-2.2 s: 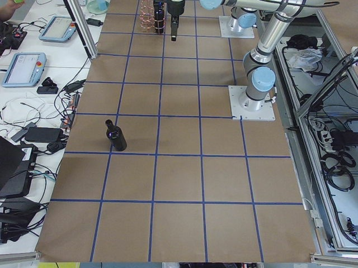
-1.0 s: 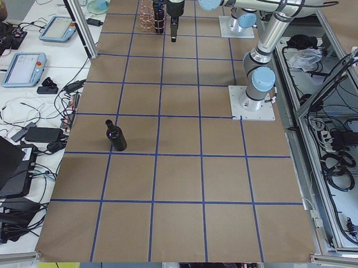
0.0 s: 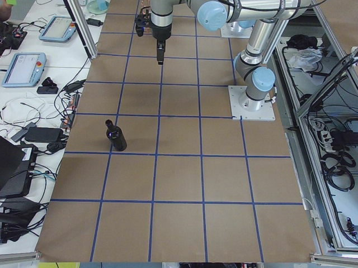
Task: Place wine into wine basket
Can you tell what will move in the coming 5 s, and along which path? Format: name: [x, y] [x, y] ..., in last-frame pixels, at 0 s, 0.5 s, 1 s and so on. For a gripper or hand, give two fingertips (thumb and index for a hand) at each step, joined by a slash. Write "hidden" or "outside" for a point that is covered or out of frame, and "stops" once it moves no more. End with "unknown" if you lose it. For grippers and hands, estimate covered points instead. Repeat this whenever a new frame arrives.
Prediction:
dark wine bottle: [116, 137] [116, 137] [116, 137] [116, 137] [116, 137] [116, 137] [116, 137] [116, 137] [116, 135] [116, 134] [119, 113]
small green block: [11, 1] [31, 6] [40, 8] stops
human hand: [12, 6]/[13, 3] [28, 9]/[32, 3] [39, 11]/[44, 5] [45, 12]/[52, 9] [43, 11]/[51, 9] [26, 7]/[34, 4] [18, 4]/[27, 1] [25, 6]/[34, 2] [30, 8]/[39, 3] [35, 9]/[44, 5] [36, 9]/[44, 4]
robot's left gripper: [162, 63]/[162, 49] [145, 88]/[147, 72] [127, 113]/[132, 97] [118, 127]/[123, 110] [114, 132]/[119, 116] [113, 134]/[117, 118] [112, 134]/[116, 119] [112, 134]/[115, 122] [112, 132]/[114, 126] [112, 129]/[113, 123] [114, 102]/[116, 97]

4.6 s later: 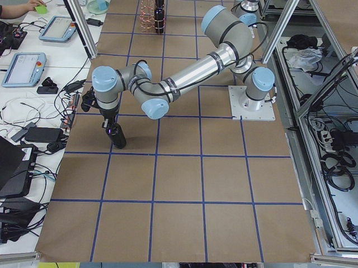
dark wine bottle: [116, 134] [121, 105] [131, 82] [146, 64] [154, 64] [161, 66] [165, 67] stops
robot's left gripper: [111, 125]/[113, 119] [116, 92]/[118, 87] [131, 67]/[132, 62] [146, 52]/[146, 48] [158, 54]/[158, 50] [163, 56]/[163, 52] [163, 57]/[163, 53] [163, 58]/[164, 54] [163, 59]/[164, 50] [162, 50]/[162, 40] [156, 53]/[156, 41]

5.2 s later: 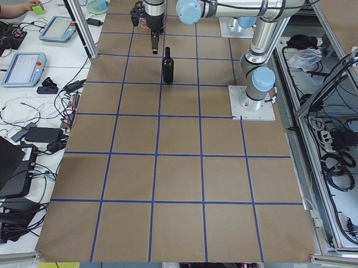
robot's left gripper: [155, 61]/[155, 48] [160, 75]/[160, 62] [163, 83]/[164, 69] [163, 86]/[164, 72] [164, 86]/[165, 72] [164, 86]/[165, 72] [164, 86]/[165, 72] [163, 85]/[164, 71] [163, 85]/[164, 70] [163, 82]/[164, 68] [162, 79]/[163, 65]
robot's right gripper: outside [148, 14]/[155, 9] [157, 43]/[164, 35] [161, 51]/[167, 43] [162, 55]/[167, 48] [162, 56]/[165, 52] [164, 56]/[165, 53] [166, 52]/[167, 51] [163, 50]/[166, 46] [159, 46]/[166, 39] [161, 54]/[167, 47]

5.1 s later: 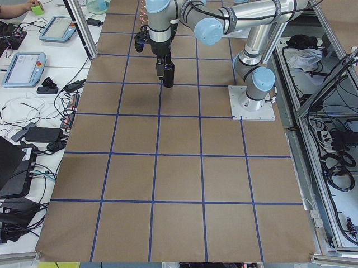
dark wine bottle: [168, 72] [168, 72] [168, 72] [168, 73] [168, 66] [168, 58] hidden hidden hidden hidden hidden
robot's right gripper: [161, 55]/[167, 48] [164, 62]/[169, 54] [166, 63]/[169, 58] [167, 62]/[169, 58] [167, 57]/[169, 54] [164, 34]/[166, 31] [170, 6]/[171, 3] outside outside outside outside

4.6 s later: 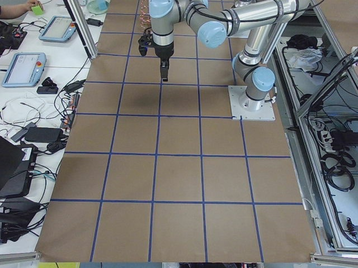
robot's left gripper: [166, 81]/[167, 67] [168, 80]/[169, 66] [168, 64]/[168, 51] [171, 52]/[170, 41] [172, 45]/[172, 34] [172, 45]/[173, 34] stops

